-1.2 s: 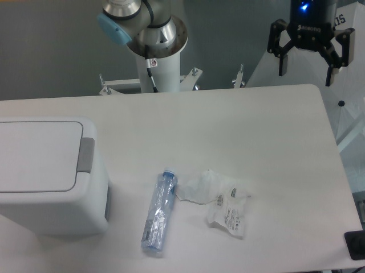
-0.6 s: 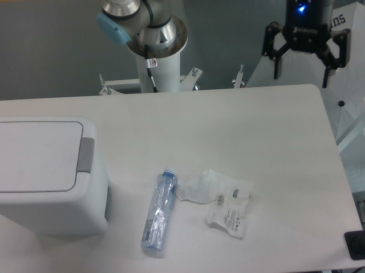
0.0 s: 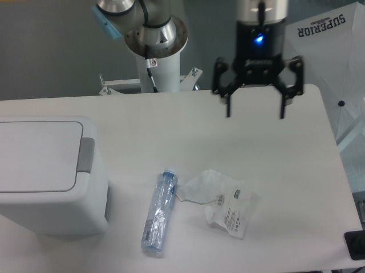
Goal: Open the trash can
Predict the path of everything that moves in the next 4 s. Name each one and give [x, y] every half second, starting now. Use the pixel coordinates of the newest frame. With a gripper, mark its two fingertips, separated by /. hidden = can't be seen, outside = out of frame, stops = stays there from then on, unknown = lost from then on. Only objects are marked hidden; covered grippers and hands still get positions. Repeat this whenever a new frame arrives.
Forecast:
gripper: [280, 116]/[230, 116] [206, 151]/[158, 151] [156, 164]/[109, 165] [141, 165]/[95, 164] [134, 166]/[89, 165] [134, 167]/[90, 166] [135, 168]/[90, 167] [134, 168]/[90, 167] [157, 164]/[108, 165]

